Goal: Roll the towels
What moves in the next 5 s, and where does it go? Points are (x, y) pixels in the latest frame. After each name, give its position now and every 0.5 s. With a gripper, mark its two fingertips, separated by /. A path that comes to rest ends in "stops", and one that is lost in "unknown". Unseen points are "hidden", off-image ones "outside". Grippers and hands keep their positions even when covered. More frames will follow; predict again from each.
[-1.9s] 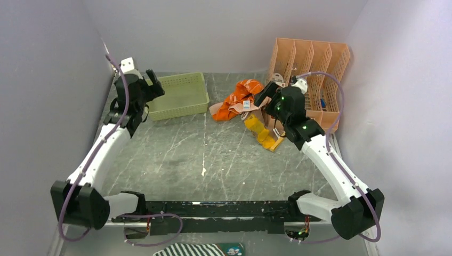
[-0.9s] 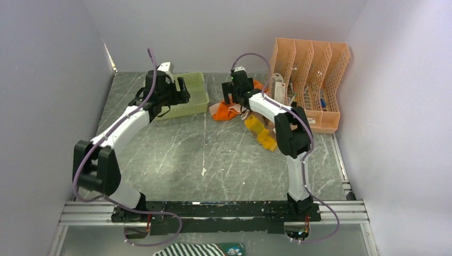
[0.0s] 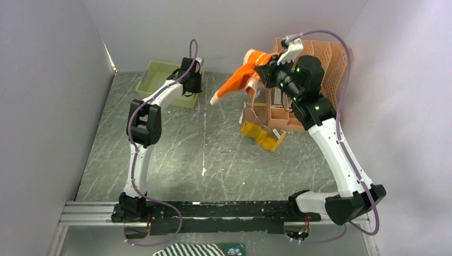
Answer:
orange Doraemon towel: (247, 75) (220, 145) (211, 170) (211, 170) (211, 170) (211, 170) (210, 170) (214, 157) (214, 108) (206, 143) (206, 147)
green plastic basket: (168, 84) (149, 87) (143, 89) stops
yellow and brown towel: (263, 129) (263, 129) (263, 129) (260, 131) (248, 101) (239, 80) stops
robot's left gripper: (200, 90)/(200, 90) (176, 86)/(176, 86) (162, 84)/(178, 82) (178, 118)/(195, 117) (202, 142)/(213, 143) (210, 130)/(210, 130) (201, 147)/(214, 150) (206, 166)/(206, 166) (194, 90)/(194, 90) (165, 138)/(184, 140) (169, 137)/(182, 136)
robot's right gripper: (256, 68)/(257, 68) (215, 132)/(226, 121) (237, 103)/(254, 100) (244, 115)/(245, 114) (244, 62)/(255, 62) (225, 141)/(240, 136) (229, 155)/(229, 155) (235, 141)/(236, 141) (233, 83)/(234, 83) (243, 127)/(263, 123) (222, 133)/(238, 128)

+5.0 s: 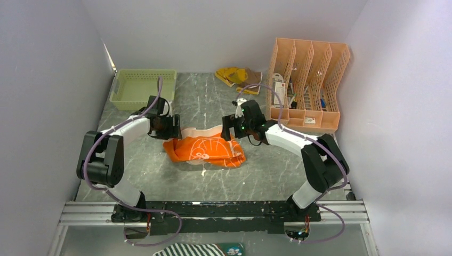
orange Doraemon towel: (206, 147) (205, 146) (201, 144) (199, 148) (199, 148) (199, 148) (199, 148) (195, 145) (193, 145) (191, 134) (192, 128)
robot's left gripper: (170, 138)/(182, 138) (174, 138)/(174, 138) (154, 93)/(154, 93) (142, 122)/(160, 118) (147, 132)/(163, 130) (150, 137)/(163, 136) (157, 138)/(157, 138) (144, 122)/(144, 122) (141, 124)/(141, 124) (124, 106)/(124, 106) (122, 139)/(135, 132)
robot's right gripper: (221, 136)/(237, 131) (224, 146)/(225, 146) (216, 104)/(219, 102) (225, 131)/(244, 122) (221, 117)/(236, 112) (225, 116)/(234, 113) (231, 116)/(235, 115) (226, 112)/(234, 109) (232, 112)/(232, 112) (242, 94)/(243, 94) (263, 117)/(264, 117)

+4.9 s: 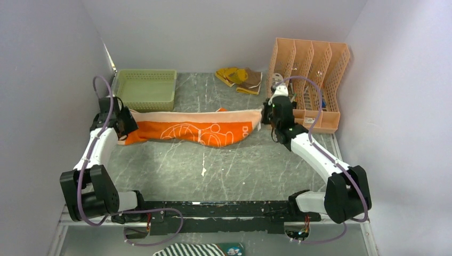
orange Doraemon towel: (192, 128) (190, 129) (189, 129) (187, 127) (180, 113) (213, 115) (224, 129) (224, 133) stops
robot's left gripper: (121, 134)/(134, 127) (121, 128)/(133, 122) (115, 116)/(126, 111) (123, 119)/(123, 119) (104, 98)/(104, 98) (81, 82)/(81, 82) (150, 124)/(157, 122) (156, 115)/(168, 114) (159, 112)/(166, 111) (163, 114)/(164, 114) (163, 112)/(163, 112)
robot's right gripper: (262, 111)/(263, 111) (262, 119)/(263, 119) (259, 118)/(260, 118) (259, 118)/(260, 118) (260, 105)/(261, 105) (279, 70)/(280, 70) (279, 96)/(280, 96) (276, 98)/(276, 98) stops

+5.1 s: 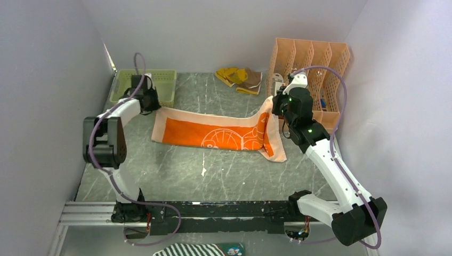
orange Doraemon towel: (222, 132) (198, 97) (184, 107) (198, 167) (195, 163) (194, 146) (194, 137) stops
robot's left gripper: (159, 107)/(159, 107) (113, 60)/(113, 60) (54, 84)/(54, 84) (94, 112)/(94, 112) (120, 119)/(120, 119) (118, 106)/(118, 106) (120, 113)/(120, 113) (108, 91)/(122, 85) (152, 82)/(167, 81) (164, 88)/(177, 87) (144, 79)/(159, 77)
robot's right gripper: (274, 98)/(275, 98) (278, 73)/(279, 73) (313, 79)/(314, 80) (288, 108)/(289, 108) (262, 118)/(263, 118) (260, 99)/(261, 99) (264, 92)/(265, 92) (249, 74)/(263, 74) (231, 83)/(245, 82) (229, 86)/(243, 84) (245, 85)/(259, 84)

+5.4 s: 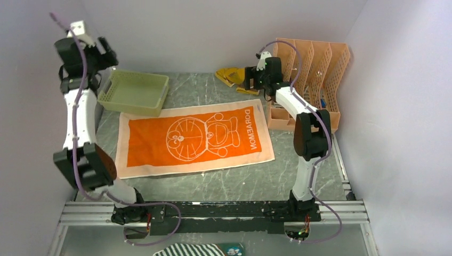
robot's left gripper: (98, 58)/(118, 54) (110, 120)/(125, 114) (135, 116)/(147, 114) (144, 106)/(156, 104) (119, 115)/(132, 109) (110, 125)/(123, 119) (110, 122)/(122, 117) (114, 121)/(125, 116) (116, 117)/(126, 113) (123, 113)/(130, 112) (121, 116)/(121, 116)
robot's right gripper: (244, 84)/(259, 81) (245, 97)/(259, 95) (245, 100)/(259, 98) (247, 98)/(260, 96) (253, 105)/(266, 104) (256, 103)/(265, 103) (258, 102)/(263, 102) stops

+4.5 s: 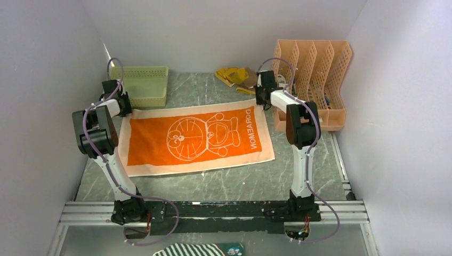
orange Doraemon towel: (194, 139) (194, 131) (195, 123) (196, 121) (198, 131) stops
robot's left gripper: (123, 113)/(130, 112) (121, 116)/(121, 116) (112, 100)/(112, 100) (115, 102)/(115, 102) (120, 128)/(120, 128) (122, 144)/(122, 144) (120, 157)/(124, 147) (113, 139)/(122, 127) (133, 147)/(145, 135) (142, 158)/(148, 142) (148, 158)/(149, 142)
robot's right gripper: (259, 102)/(260, 102) (261, 103)/(262, 103) (263, 81)/(264, 81) (266, 85)/(267, 85) (271, 104)/(272, 104) (275, 114)/(276, 114) (270, 114)/(279, 116) (273, 106)/(289, 112) (249, 120)/(265, 120) (250, 126)/(264, 132) (265, 126)/(272, 139)

